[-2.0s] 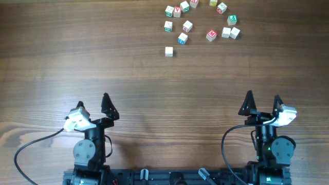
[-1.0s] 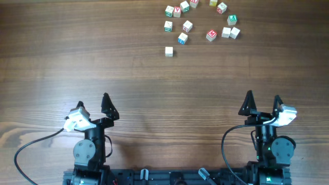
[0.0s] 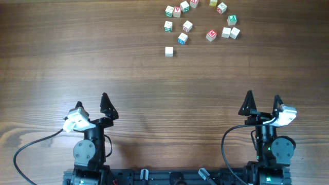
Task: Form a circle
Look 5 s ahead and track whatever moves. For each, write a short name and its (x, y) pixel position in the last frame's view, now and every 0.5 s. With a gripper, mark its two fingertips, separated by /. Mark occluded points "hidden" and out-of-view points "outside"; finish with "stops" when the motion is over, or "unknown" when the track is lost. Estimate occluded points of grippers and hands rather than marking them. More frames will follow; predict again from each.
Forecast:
robot's left gripper: (80, 102)/(104, 94) (87, 91)/(113, 90) (105, 35)/(132, 35) outside/(161, 5) (158, 5)/(182, 13) (160, 22)/(181, 28) (160, 25)/(177, 29) (166, 25)/(171, 26) (166, 21)/(171, 23) (157, 25)/(163, 26) (169, 60)/(174, 62)

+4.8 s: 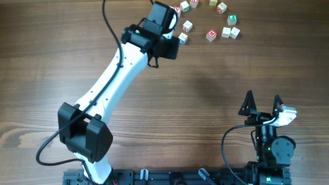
robot's left gripper: (168, 48)/(173, 49) (172, 70)/(176, 73) (170, 68)/(175, 69) (173, 68)/(178, 71) (169, 65)/(174, 67) (171, 68)/(178, 72) (169, 66)/(180, 74) (147, 61)/(170, 70) (117, 81)/(142, 76) (115, 84)/(138, 76) (75, 100)/(98, 83)
robot's right gripper: (250, 91)/(275, 96) (250, 91)/(275, 96) (250, 91)/(275, 96) (250, 91)/(275, 96) (250, 91)/(275, 96) (250, 91)/(275, 96) (250, 91)/(275, 96) (250, 91)/(275, 96) (250, 90)/(267, 95) (238, 72)/(255, 78) (197, 51)/(215, 54)

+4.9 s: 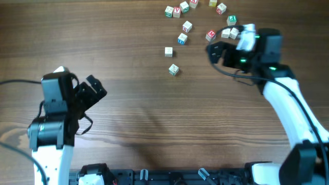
white wooden block: (169, 52) hidden hidden hidden hidden hidden hidden hidden hidden hidden (185, 72)
robot's right gripper: (206, 49)/(224, 53) (161, 49)/(182, 48) (163, 51)/(175, 50) (174, 48)/(180, 47) (194, 63)/(200, 63) (186, 72)/(191, 71) (182, 73)/(194, 69) (186, 77)/(193, 75) (187, 75)/(192, 74) (183, 75)/(188, 73) (182, 75)/(187, 73)

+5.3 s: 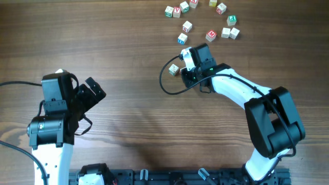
robot's right gripper: (182, 75)/(187, 73) (183, 74)/(187, 72) (183, 74)/(188, 71) (183, 74)/(188, 71) (182, 75)/(187, 72) (181, 75)/(188, 71) (179, 77)/(191, 71) (193, 64)/(202, 62) (200, 81)/(200, 81) (198, 80)/(198, 80) (202, 72)/(202, 72)

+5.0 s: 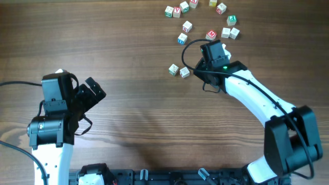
robot's right gripper: (201, 71)/(201, 72) (194, 71)/(194, 71) (193, 73)/(194, 73) (191, 77)/(191, 77) (189, 76)/(189, 76) (186, 75)/(186, 75) (190, 77)/(190, 77) (190, 63)/(190, 63) (183, 54)/(183, 54) (179, 59)/(179, 59) (181, 64)/(181, 64)

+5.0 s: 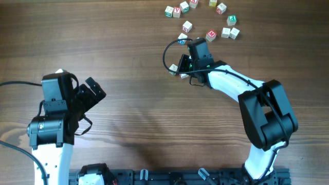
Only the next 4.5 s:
robot's right gripper: (181, 64)/(181, 64) (193, 66)/(193, 66) (193, 80)/(193, 80) (187, 78)/(187, 78) (183, 78)/(184, 78) stops

